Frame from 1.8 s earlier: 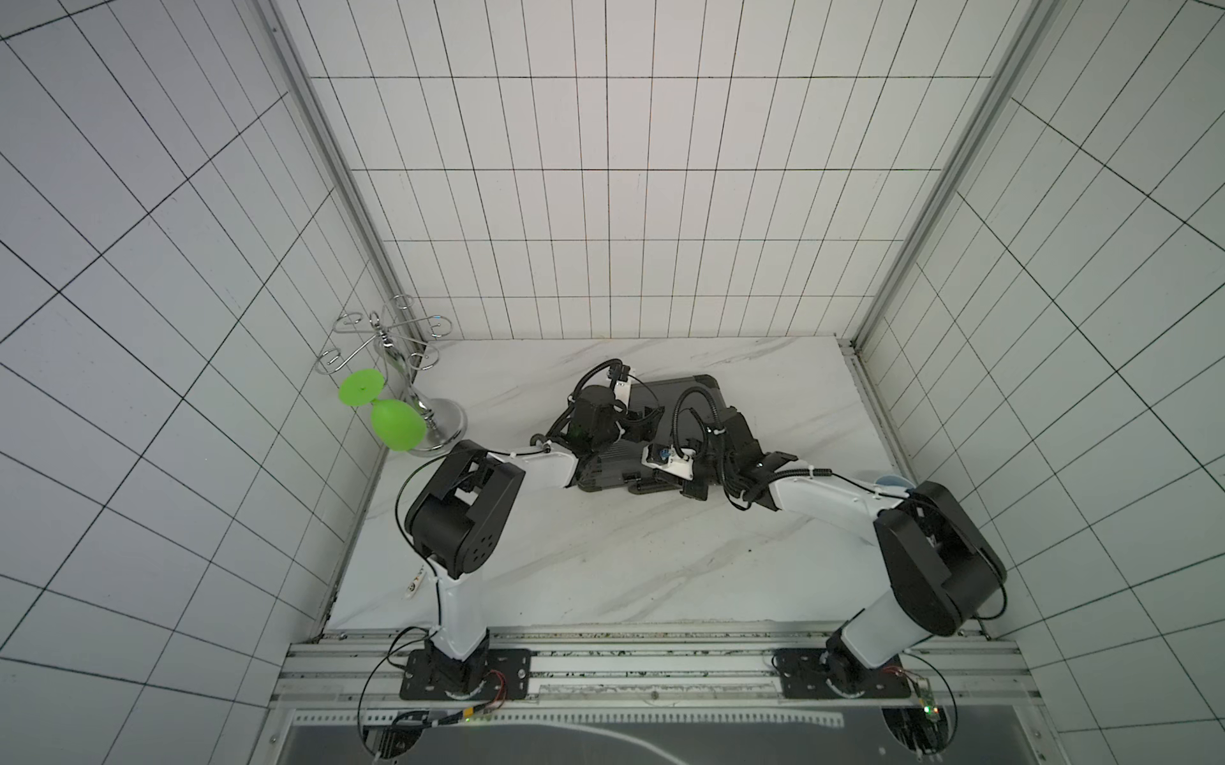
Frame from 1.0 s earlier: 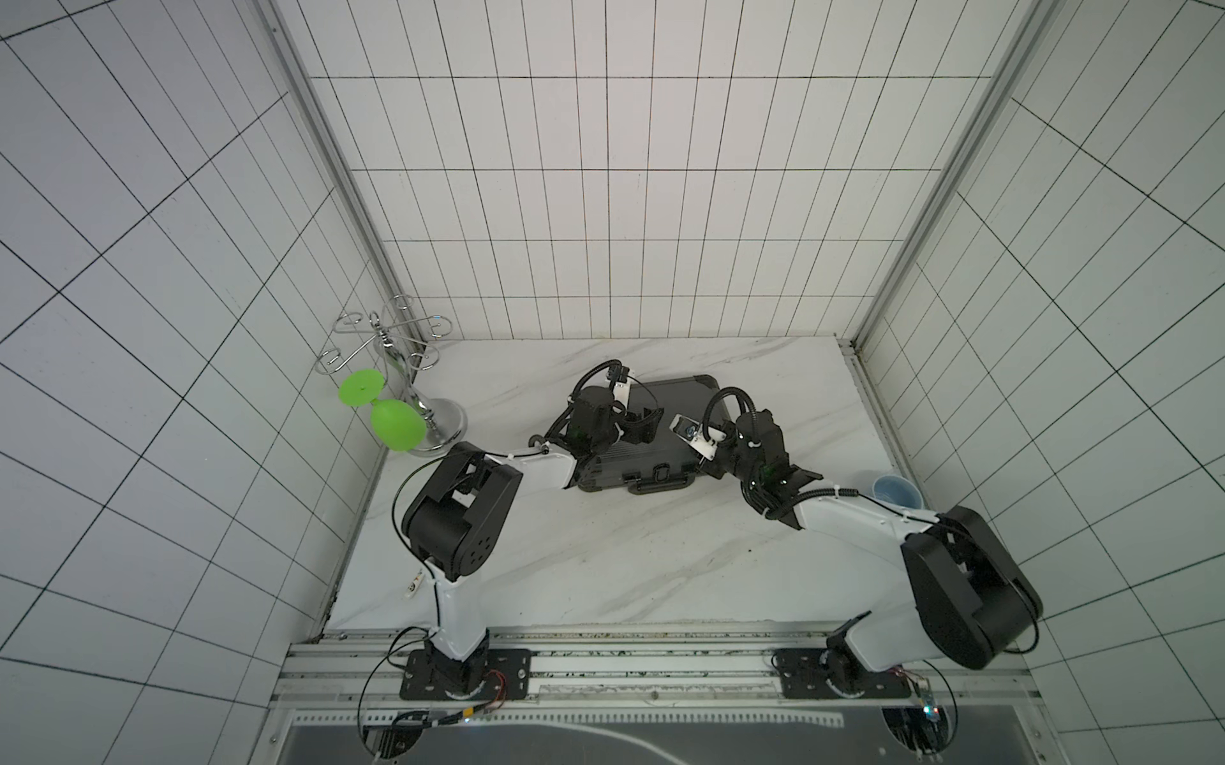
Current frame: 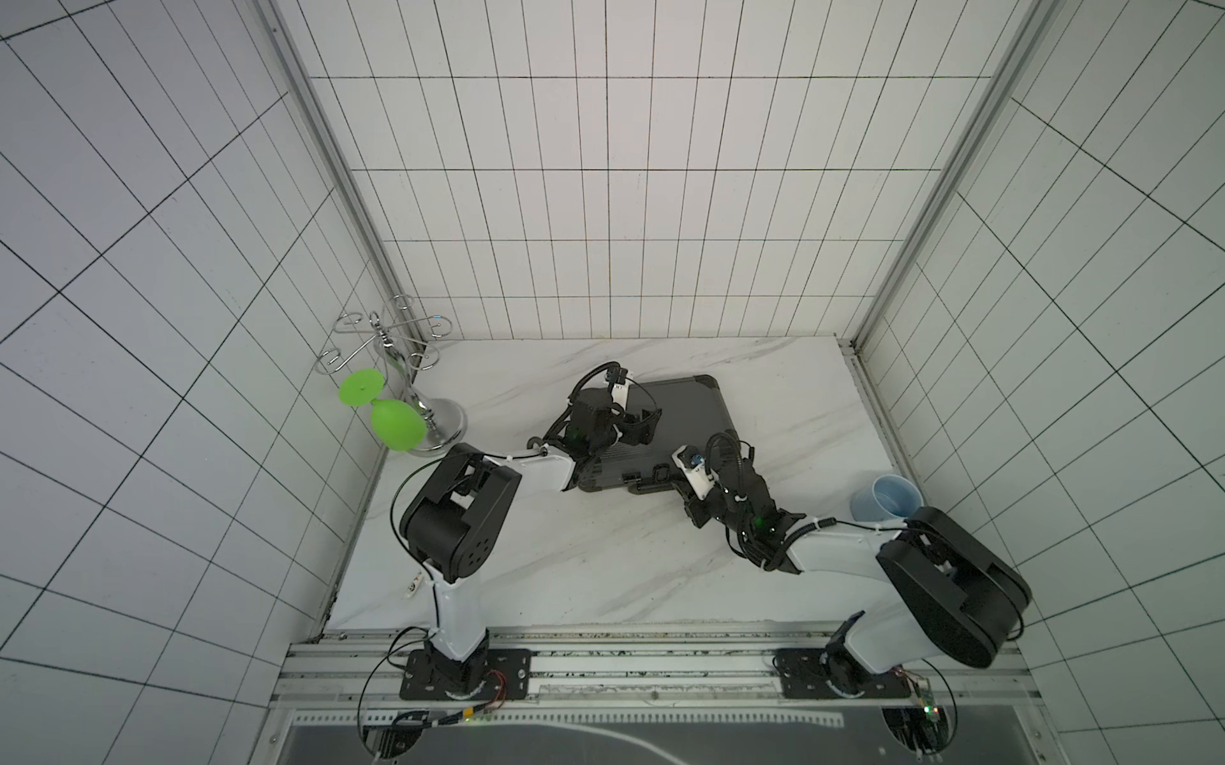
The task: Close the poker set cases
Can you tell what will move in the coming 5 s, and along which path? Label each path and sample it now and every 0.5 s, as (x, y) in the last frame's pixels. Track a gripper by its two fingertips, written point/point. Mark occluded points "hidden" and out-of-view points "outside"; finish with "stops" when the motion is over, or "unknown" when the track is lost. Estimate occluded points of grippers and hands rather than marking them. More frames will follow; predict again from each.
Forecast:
robot's right gripper: (672, 479)/(680, 471) (667, 478)/(673, 473) (665, 477)/(670, 474) (664, 477)/(669, 474) (667, 461)/(673, 458) (674, 455)/(684, 445) (665, 459)/(672, 447) (667, 449)/(673, 436) (663, 448)/(667, 433) (666, 454)/(670, 437) (664, 458)/(668, 433)

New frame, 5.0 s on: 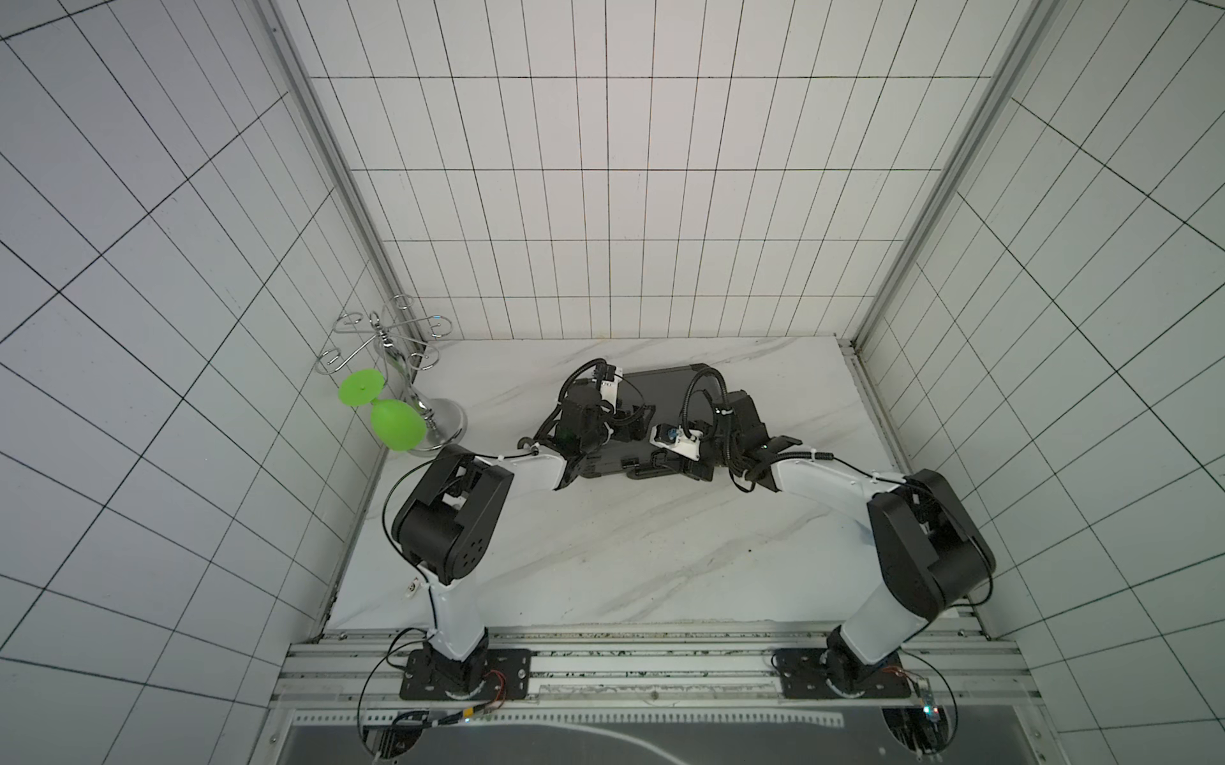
robot's left gripper: (621, 403)/(653, 409) (621, 403)/(653, 409) (621, 403)/(653, 409) (621, 403)/(653, 409) (584, 417)/(624, 422) (489, 433)/(535, 423) (506, 424)/(551, 418) (569, 392)/(610, 399) (594, 396)/(630, 401) stops
robot's right gripper: (664, 460)/(669, 434) (661, 451)/(665, 427) (661, 448)/(664, 430) (659, 440)/(662, 425) (699, 403)/(733, 370) (763, 426)/(809, 413) (763, 422)/(808, 411) (713, 435)/(749, 416) (675, 464)/(700, 429) (667, 463)/(684, 425) (658, 455)/(665, 431)

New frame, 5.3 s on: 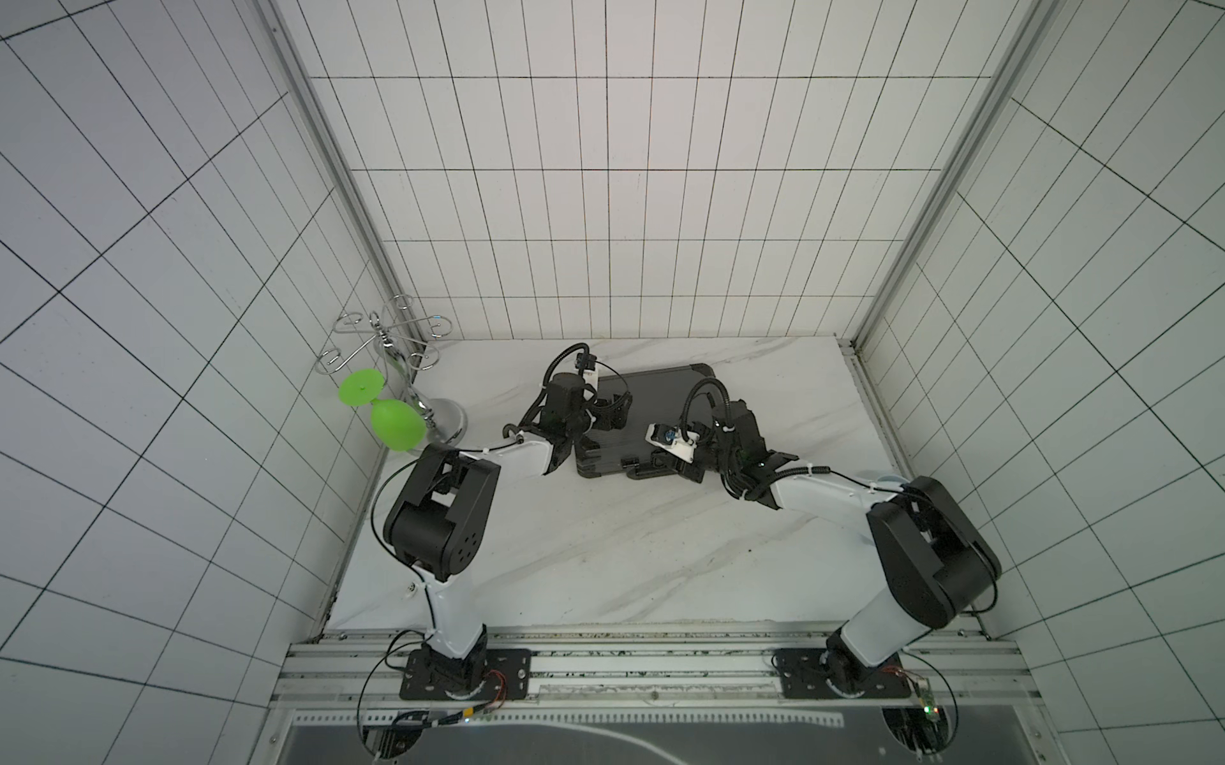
robot's left gripper: (598, 395)/(632, 400) (598, 395)/(631, 400) (597, 396)/(631, 401) (597, 396)/(631, 401) (597, 396)/(631, 401) (604, 400)/(638, 406) (626, 399)/(659, 406) stops
robot's right gripper: (654, 453)/(660, 433) (656, 453)/(662, 434) (654, 460)/(658, 446) (656, 454)/(656, 453) (657, 474)/(657, 474) (662, 440)/(667, 432) (674, 446)/(686, 427) (680, 459)/(689, 432) (665, 478)/(668, 449) (661, 456)/(666, 430) (659, 460)/(664, 433)

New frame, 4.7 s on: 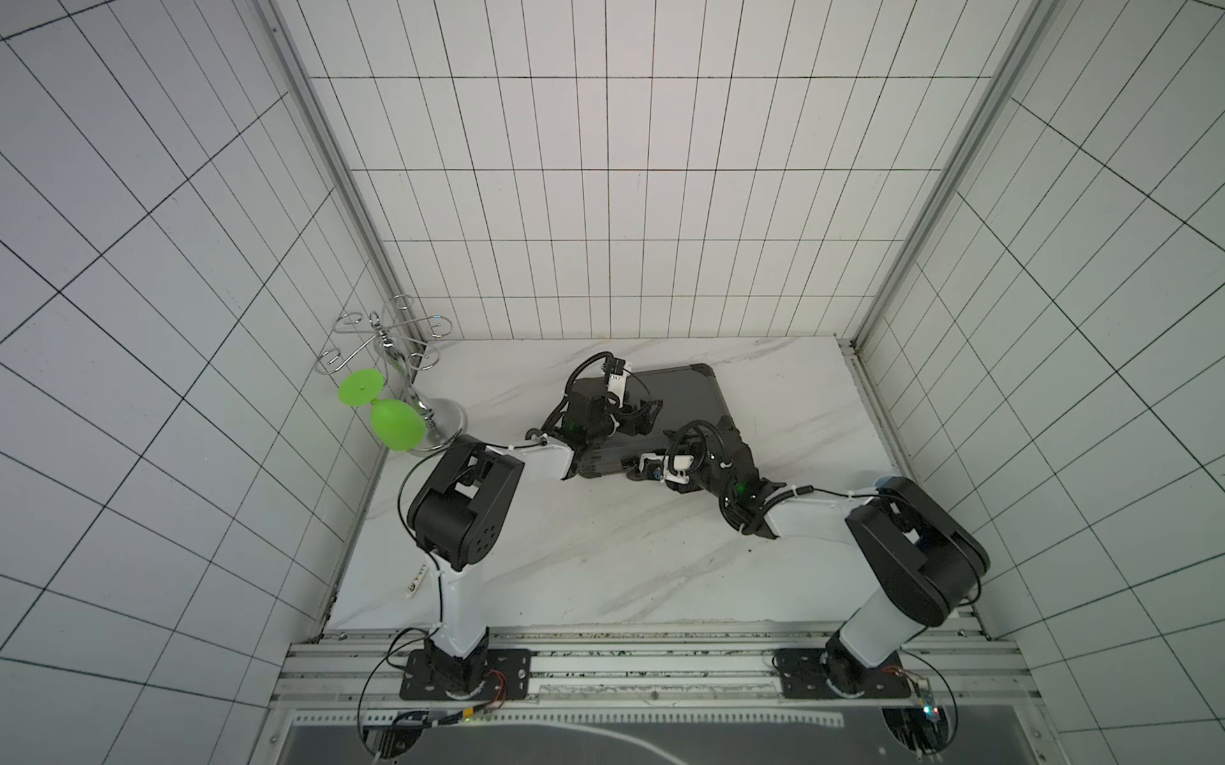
robot's left gripper: (630, 396)/(661, 404) (630, 396)/(661, 405) (630, 396)/(661, 405) (629, 396)/(660, 404) (628, 396)/(659, 404) (628, 396)/(659, 404) (628, 396)/(658, 404) (616, 403)/(651, 411) (495, 412)/(542, 406) (449, 447)/(498, 435) (459, 439)/(506, 429)
robot's right gripper: (660, 457)/(665, 430) (659, 461)/(664, 434) (659, 467)/(663, 440) (658, 458)/(662, 436) (657, 455)/(657, 439) (657, 453)/(656, 439) (655, 446)/(653, 436) (683, 432)/(692, 400) (753, 434)/(796, 413) (772, 450)/(817, 441) (788, 447)/(834, 447)

